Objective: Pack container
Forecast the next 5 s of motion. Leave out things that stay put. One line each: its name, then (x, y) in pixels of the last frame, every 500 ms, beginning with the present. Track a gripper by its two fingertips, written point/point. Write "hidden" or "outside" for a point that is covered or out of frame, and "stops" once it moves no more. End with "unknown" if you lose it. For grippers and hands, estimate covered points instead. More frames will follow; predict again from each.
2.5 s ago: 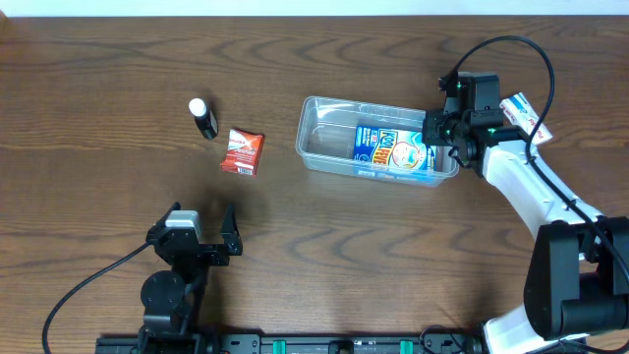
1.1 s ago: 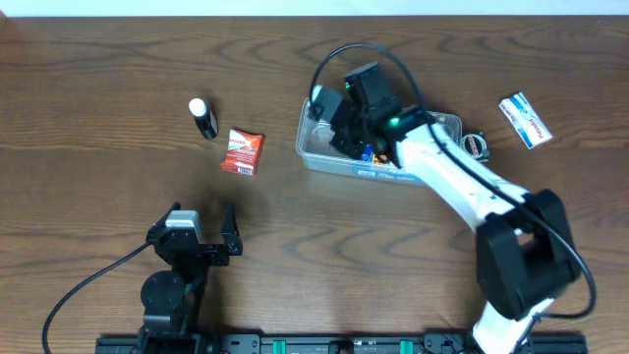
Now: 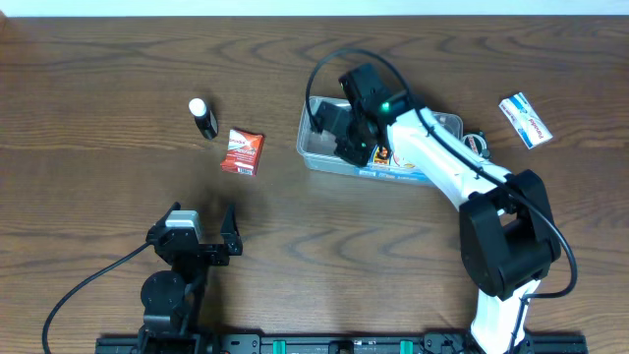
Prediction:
robot's right gripper: (341, 145)/(341, 145) (343, 128)/(343, 128) (344, 140)/(344, 140) (347, 143)/(347, 143) (349, 145)/(349, 145) (351, 149)/(351, 149) (356, 146)/(356, 146) (355, 123)/(355, 123) (411, 91)/(415, 89) (451, 119)/(472, 120) (443, 143)/(460, 144)

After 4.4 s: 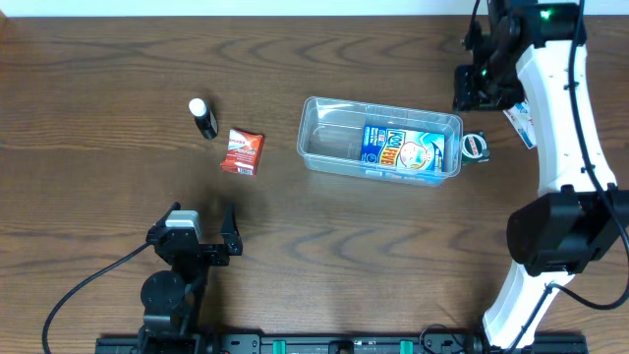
robot's right gripper: (454, 111)/(475, 111) (443, 143)/(460, 144) (448, 144)/(457, 145) (450, 131)/(455, 131) (444, 126)/(461, 126) (495, 109)/(522, 113) (483, 127)/(509, 127) (479, 122)/(507, 119) (515, 122)/(559, 116) (514, 127)/(552, 116) (511, 130)/(540, 121)

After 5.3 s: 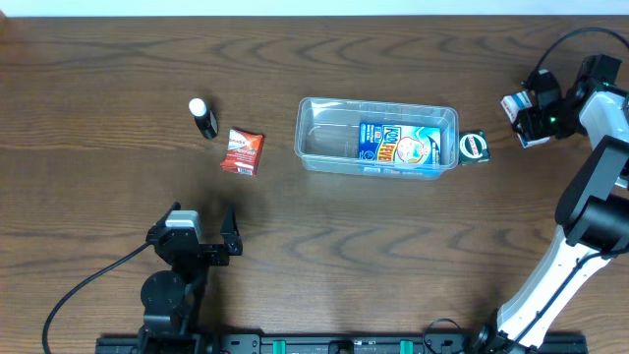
white Panadol box: (525, 119) (526, 119) (516, 71) (457, 86) (399, 114) (412, 134) stops
robot's right gripper: (515, 127)/(534, 121) (517, 124)/(534, 121) (507, 73)/(528, 63) (397, 111)/(409, 91) (397, 126)/(408, 105) (405, 140)/(415, 121) (403, 140)/(413, 122) (405, 139)/(414, 122) (410, 140)/(422, 118) (417, 143)/(419, 142) (414, 152)/(414, 152)

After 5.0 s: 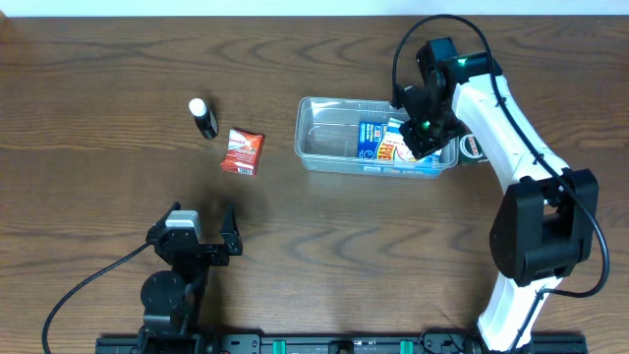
robot's right gripper: (414, 152)/(414, 152) (414, 155)/(414, 155) (416, 152)/(416, 152) (422, 147)/(422, 147) (419, 153)/(419, 153) (472, 121)/(498, 115) (471, 153)/(506, 152) (453, 151)/(485, 149) (459, 150)/(494, 144) (457, 148)/(496, 141) (454, 148)/(495, 142)

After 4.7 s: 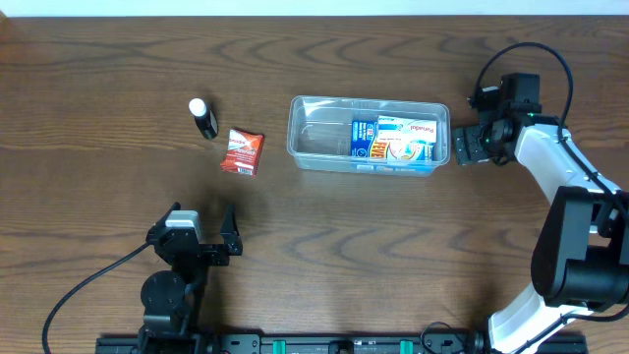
robot's right gripper: (456, 146)/(497, 138) (453, 146)/(492, 141) (453, 150)/(484, 147) (456, 151)/(482, 148) (469, 142)/(496, 140) (456, 119)/(485, 119) (398, 118)/(427, 115) (391, 135)/(418, 135) (394, 143)/(421, 143) (399, 138)/(426, 138) (398, 146)/(425, 146)

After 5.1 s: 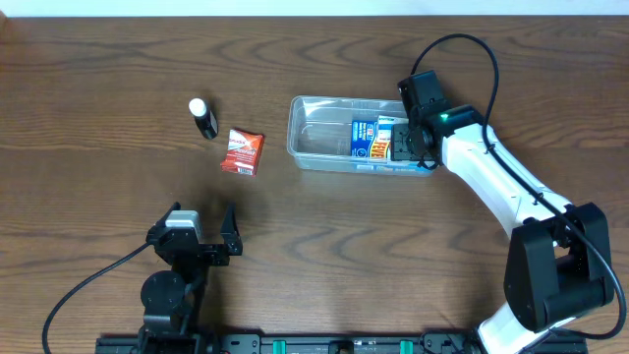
small dark green box with round label: hidden (410, 147) (410, 148) (410, 148) (410, 148) (410, 148) (410, 148) (409, 148) (401, 144) (390, 142) (379, 142)
robot's right gripper: (398, 146)/(425, 147) (394, 147)/(429, 149) (394, 122)/(419, 123) (402, 131)/(413, 131) (399, 135)/(417, 135) (393, 139)/(426, 139) (395, 143)/(428, 143) (397, 144)/(424, 144) (387, 137)/(412, 132) (370, 131)/(393, 125) (349, 130)/(372, 124)

